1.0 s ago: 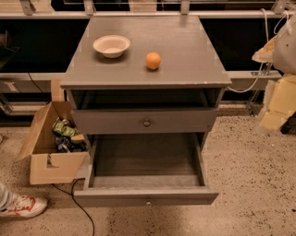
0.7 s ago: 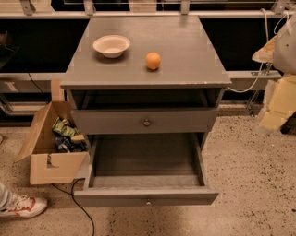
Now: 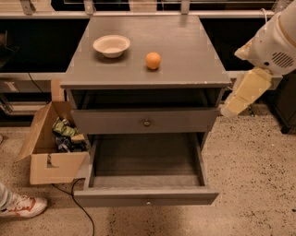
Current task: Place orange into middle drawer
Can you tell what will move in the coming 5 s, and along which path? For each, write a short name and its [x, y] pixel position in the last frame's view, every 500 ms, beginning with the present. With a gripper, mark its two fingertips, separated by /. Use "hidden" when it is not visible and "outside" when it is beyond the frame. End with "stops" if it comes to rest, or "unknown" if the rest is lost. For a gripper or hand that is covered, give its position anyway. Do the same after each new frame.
orange: [153, 61] [153, 61] [153, 61] [153, 61] [153, 61] [153, 61] [152, 62] [151, 62] [154, 60] [164, 62] [174, 64]
robot gripper with yellow fingers: [226, 114]/[223, 108] [209, 102]/[208, 97] [194, 94]/[195, 89] [174, 84]/[176, 78] [157, 77]/[160, 68] [145, 71]/[149, 62] [144, 68]/[147, 60] [144, 65]/[146, 58] [146, 62]/[148, 55] [156, 66]/[159, 56] [166, 69]/[169, 57]

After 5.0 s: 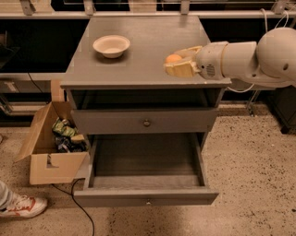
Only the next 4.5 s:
orange: [174, 64] [183, 97] [187, 121] [185, 139] [175, 157] [165, 161] [155, 161] [152, 166] [157, 170] [164, 175]
robot gripper with yellow fingers: [166, 69]/[169, 57] [175, 103]/[178, 90] [180, 128]/[183, 115] [178, 145]/[181, 133] [169, 162]/[172, 153] [158, 165]/[162, 156] [149, 165]/[153, 157] [145, 168]/[150, 158] [148, 168]/[158, 155] [154, 171]/[174, 149]

